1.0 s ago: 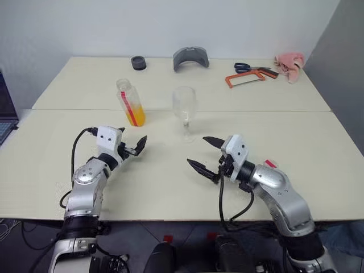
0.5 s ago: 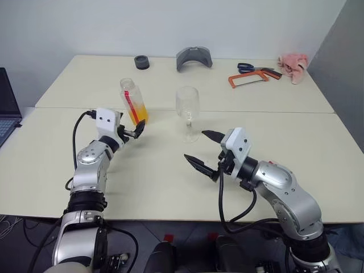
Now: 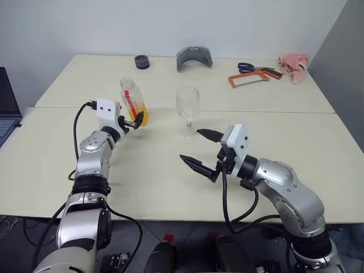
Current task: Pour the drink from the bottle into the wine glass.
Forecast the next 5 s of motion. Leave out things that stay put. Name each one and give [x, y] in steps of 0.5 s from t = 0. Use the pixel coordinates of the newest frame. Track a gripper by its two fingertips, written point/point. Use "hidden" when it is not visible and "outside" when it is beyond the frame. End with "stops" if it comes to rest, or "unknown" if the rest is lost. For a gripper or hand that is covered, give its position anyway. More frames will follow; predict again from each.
clear bottle with red stripe: [135, 102] [135, 102] [143, 101] [164, 80] [165, 74] [164, 71] [164, 68] [163, 64] [162, 61] stops
left gripper: [121, 106]/[143, 111] [121, 97]/[145, 103] [129, 94]/[148, 100] [157, 78]/[170, 79] [167, 84]/[169, 66] [168, 85]/[168, 63] [166, 83]/[168, 60] [164, 79]/[167, 56] [162, 77]/[165, 53] stops
right gripper: [180, 155]/[196, 130] [181, 155]/[197, 130] [187, 146]/[204, 123] [200, 128]/[220, 109] [200, 121]/[221, 105] stops

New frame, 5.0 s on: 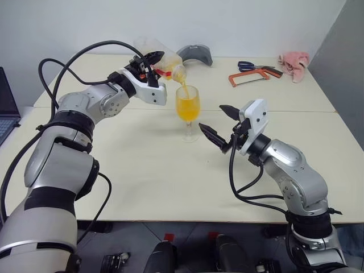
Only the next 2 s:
clear bottle with red stripe: [160, 59] [162, 57] [144, 64] [115, 100] [119, 107]
left gripper: [161, 76]/[165, 52] [163, 73]/[165, 48] [134, 56]/[154, 67] [100, 96]/[122, 97] [104, 104]/[126, 105]
right gripper: [198, 123]/[219, 106] [197, 124]/[217, 106] [191, 133]/[209, 110] [176, 144]/[192, 121] [175, 141]/[190, 118]

